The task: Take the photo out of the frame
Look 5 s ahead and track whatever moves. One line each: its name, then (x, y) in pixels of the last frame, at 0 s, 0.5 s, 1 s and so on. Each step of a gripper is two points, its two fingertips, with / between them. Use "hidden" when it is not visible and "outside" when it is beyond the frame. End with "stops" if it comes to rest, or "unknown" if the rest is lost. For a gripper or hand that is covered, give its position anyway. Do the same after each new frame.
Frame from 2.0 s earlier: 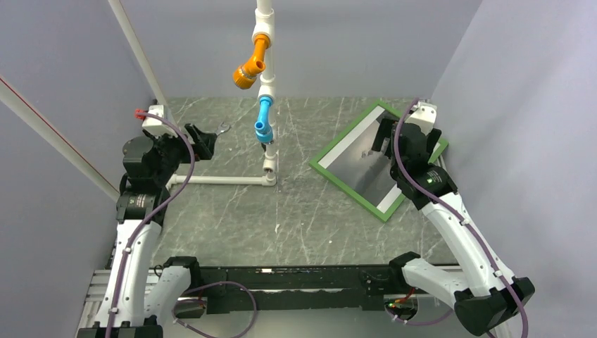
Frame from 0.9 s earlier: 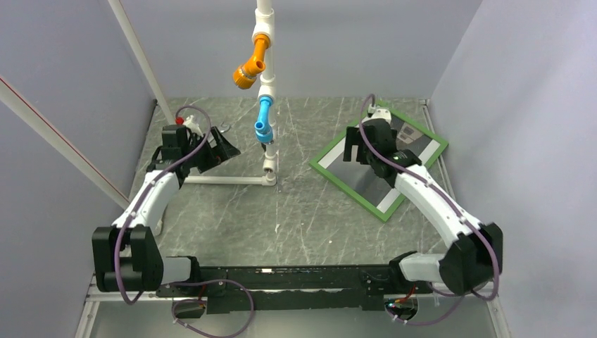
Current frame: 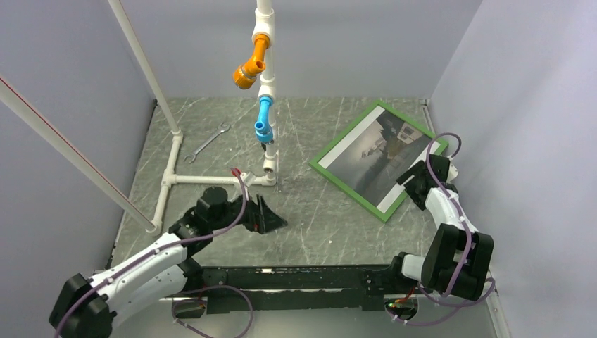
robot's left gripper: (274, 217)/(286, 221) (310, 215)/(326, 230) (319, 218)/(334, 235) (315, 211)/(335, 229) (325, 201)/(344, 224) (334, 203)/(347, 229) (349, 201)/(359, 227) (355, 205)/(358, 230) (354, 202)/(357, 226) (343, 204)/(354, 232) (340, 210)/(350, 238)
robot's right gripper: (400, 183)/(414, 199) (399, 188)/(408, 199) (398, 192)/(405, 201) (399, 194)/(403, 199) (396, 195)/(400, 199) (390, 195)/(394, 199) (388, 194)/(391, 198) (384, 192)/(387, 196) (386, 187)/(387, 187) (381, 192)/(387, 198) (381, 192)/(387, 198)

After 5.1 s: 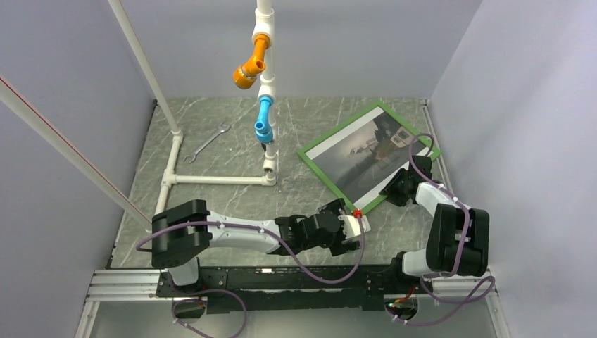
green picture frame: (370, 156) (370, 156) (370, 156) (369, 156) (369, 156) (368, 156) (367, 155) (365, 154) (362, 152) stops
robot's left gripper: (341, 212)/(351, 239) (344, 212)/(352, 239) (346, 212)/(352, 239) (348, 209)/(353, 236) (348, 209)/(353, 235) (351, 201)/(355, 225) (354, 205)/(353, 213) (354, 202)/(354, 210) (352, 195)/(355, 203) (354, 191)/(358, 200) (354, 190)/(358, 199)
robot's right gripper: (381, 193)/(386, 198) (381, 193)/(386, 197) (381, 194)/(386, 197) (381, 194)/(385, 197) (381, 193)/(385, 197) (379, 193)/(383, 197) (378, 193)/(382, 196) (378, 174)/(396, 187) (385, 155)/(406, 172) (387, 152)/(406, 171) (377, 155)/(394, 174)

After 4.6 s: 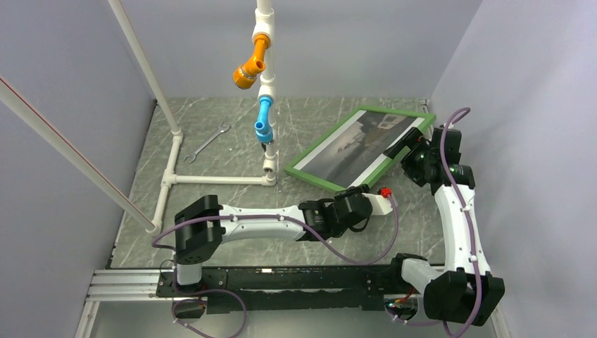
robot's left gripper: (354, 190)/(358, 198) (353, 190)/(358, 198) (354, 188)/(359, 196) (345, 188)/(355, 204) (327, 187)/(344, 214) (327, 182)/(343, 208) (334, 178)/(347, 201) (339, 184)/(346, 197) (341, 183)/(344, 189) (334, 184)/(338, 189) (321, 179)/(325, 184)
robot's right gripper: (385, 152)/(404, 171) (375, 157)/(390, 174) (376, 158)/(380, 163) (376, 160)/(380, 166) (378, 160)/(382, 166) (380, 161)/(384, 166) (380, 161)/(384, 166) (381, 160)/(385, 166) (381, 151)/(389, 162) (388, 129)/(411, 145) (388, 132)/(412, 148)

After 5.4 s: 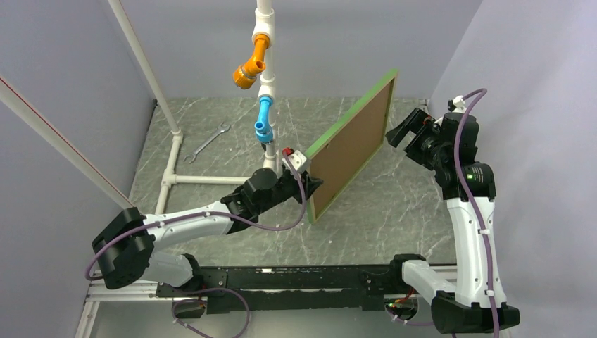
green picture frame: (351, 147) (361, 161) (370, 179) (370, 187) (369, 192) (368, 198) (365, 200) (363, 201) stops
robot's left gripper: (319, 177)/(323, 181) (323, 183)/(327, 185) (326, 197)/(328, 197) (328, 204)/(331, 202) (326, 210)/(329, 207) (322, 218)/(325, 213) (319, 218)/(327, 205) (312, 224)/(327, 209) (293, 229)/(317, 218) (234, 213)/(260, 210) (230, 185)/(246, 174)
robot's right gripper: (388, 134)/(412, 149) (387, 137)/(411, 153) (386, 139)/(410, 154) (385, 140)/(409, 155) (384, 143)/(407, 158) (384, 143)/(407, 158) (383, 143)/(407, 158) (383, 146)/(406, 160) (383, 146)/(406, 160) (377, 152)/(400, 166) (366, 155)/(387, 167)

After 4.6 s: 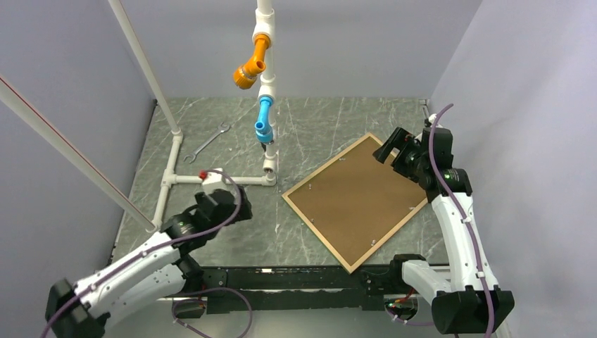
black and yellow screwdriver: (270, 163) (270, 163) (270, 163) (270, 163) (270, 163) (270, 163) (270, 163) (235, 153) (247, 196) (281, 237) (306, 216)
robot's left gripper: (224, 209)/(250, 204) (237, 176)/(250, 164) (241, 126)/(255, 114) (249, 147)/(268, 136) (251, 151)/(270, 142) (257, 151)/(268, 147) (261, 148)/(267, 146) (224, 130)/(231, 128) (230, 176)/(237, 175) (288, 229)/(291, 231) (303, 213)/(306, 217)
robot's right gripper: (374, 153)/(397, 166) (365, 156)/(387, 167) (365, 153)/(387, 164) (366, 152)/(387, 163) (366, 153)/(387, 164) (365, 154)/(387, 165) (365, 155)/(387, 166) (361, 155)/(383, 166) (331, 178)/(354, 184) (302, 209)/(317, 209) (305, 200)/(316, 195)

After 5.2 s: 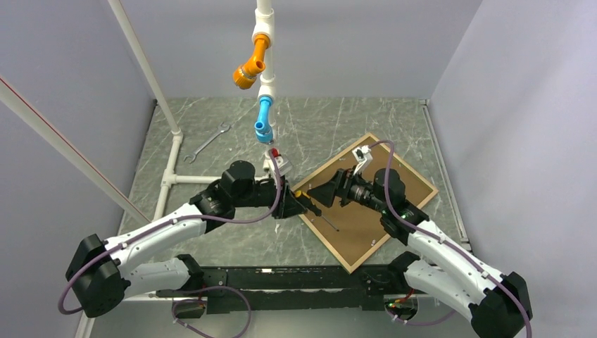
black and yellow screwdriver: (314, 209) (312, 196) (315, 193) (315, 195) hidden (312, 189) (319, 183) (325, 177) (324, 181) (316, 191) (308, 200)
robot's left gripper: (304, 205)/(307, 209) (303, 193)/(303, 193) (287, 195)/(292, 198) (273, 208)/(279, 213) (264, 212)/(274, 222) (263, 214)/(274, 223) (265, 213)/(277, 220) (278, 216)/(290, 224) (307, 204)/(321, 217) (317, 210)/(317, 211) (291, 220)/(292, 221)
robot's right gripper: (307, 192)/(321, 187) (311, 189)/(327, 183) (309, 193)/(331, 189) (300, 195)/(313, 178) (300, 201)/(306, 191) (298, 200)/(302, 192) (298, 198)/(301, 191) (314, 166)/(320, 163) (323, 173)/(327, 173) (320, 172)/(324, 172) (323, 168)/(343, 161)

